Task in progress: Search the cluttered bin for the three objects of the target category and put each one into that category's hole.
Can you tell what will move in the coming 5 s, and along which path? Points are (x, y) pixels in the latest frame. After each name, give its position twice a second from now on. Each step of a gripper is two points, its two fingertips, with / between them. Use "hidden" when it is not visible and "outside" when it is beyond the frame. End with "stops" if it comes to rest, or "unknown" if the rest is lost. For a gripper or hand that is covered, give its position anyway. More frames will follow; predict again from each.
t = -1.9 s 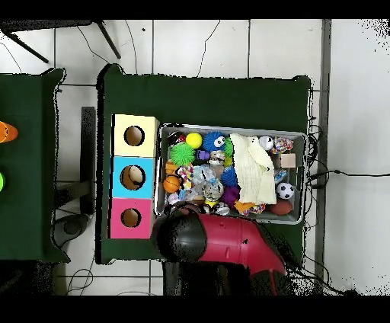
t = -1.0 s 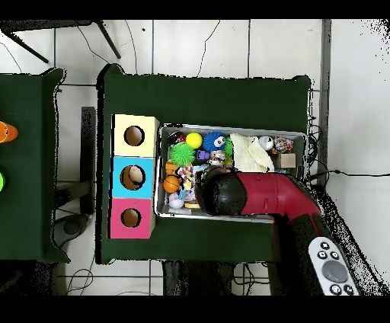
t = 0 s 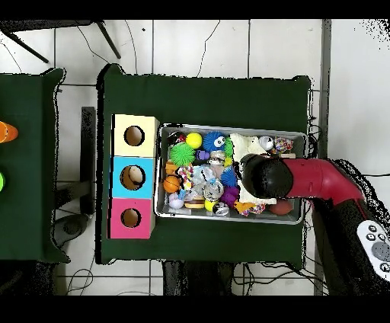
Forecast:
gripper: (244, 164)/(256, 160) (243, 162)/(254, 157) (239, 164)/(249, 159) (239, 172)/(249, 166) (236, 174)/(246, 168) (238, 177)/(248, 170) (244, 182)/(253, 176) (243, 184)/(252, 178) (244, 181)/(253, 175) (245, 175)/(255, 168) (243, 178)/(253, 171)

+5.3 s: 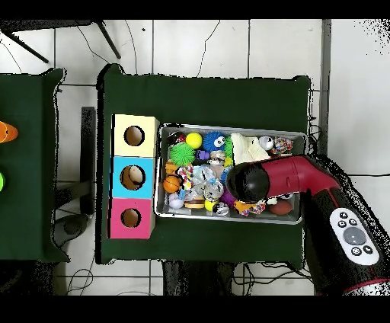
gripper: (242, 181)/(252, 175) (247, 185)/(257, 179) (254, 185)/(265, 180) (251, 184)/(262, 179) (251, 185)/(261, 180) (251, 185)/(261, 180) (244, 184)/(254, 179) (241, 182)/(250, 177) (246, 179)/(246, 179) (244, 180)/(244, 180) (240, 174)/(240, 174)

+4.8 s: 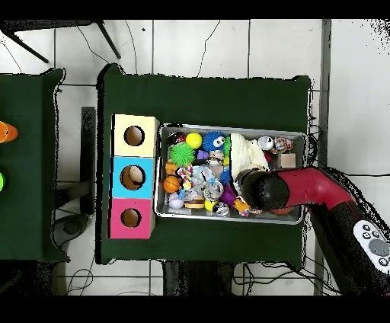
cream cloth: (249, 168) (240, 169) (226, 169) (210, 179) (191, 182) (171, 168) (173, 164) (177, 163) (180, 164) stops
gripper: (242, 179)/(242, 179) (237, 170)/(237, 170) (222, 168)/(222, 168) (204, 182)/(204, 182) (184, 190)/(184, 190) (160, 173)/(160, 173) (159, 158)/(159, 158) (174, 156)/(174, 156) (193, 171)/(193, 171) (202, 179)/(202, 179) (203, 181)/(213, 173)

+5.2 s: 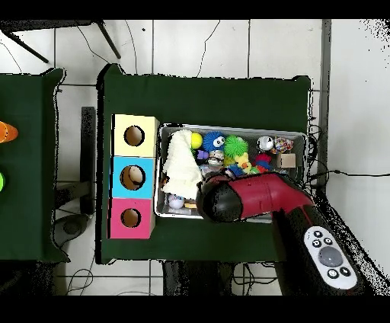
gripper: (214, 180)/(225, 173) (220, 174)/(231, 167) (218, 164)/(229, 158) (231, 165)/(242, 159) (243, 166)/(253, 160) (241, 166)/(252, 160) (237, 165)/(247, 160) (239, 159)/(250, 154) (245, 151)/(256, 146) (247, 151)/(257, 146) (248, 156)/(258, 151)

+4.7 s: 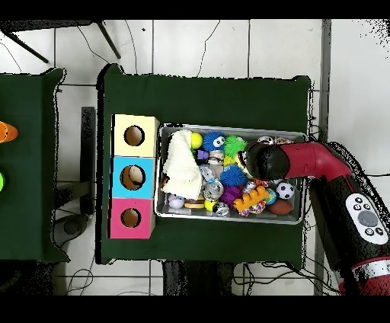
gripper: (247, 154)/(258, 149) (249, 157)/(259, 152) (245, 159)/(256, 154) (234, 157)/(244, 153) (233, 158)/(243, 153) (236, 157)/(246, 152) (234, 156)/(244, 150) (231, 156)/(241, 150) (235, 158)/(244, 152) (240, 161)/(250, 154) (244, 163)/(254, 156)

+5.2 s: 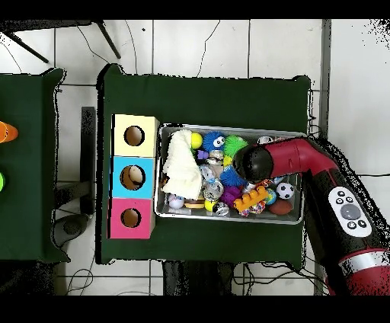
gripper: (244, 163)/(254, 157) (241, 165)/(251, 159) (239, 167)/(248, 161) (239, 167)/(248, 161) (243, 162)/(243, 161) (242, 163)/(242, 163) (240, 163)/(240, 163) (231, 160)/(232, 160) (213, 162)/(213, 162) (184, 168)/(184, 168) (164, 172)/(165, 172)

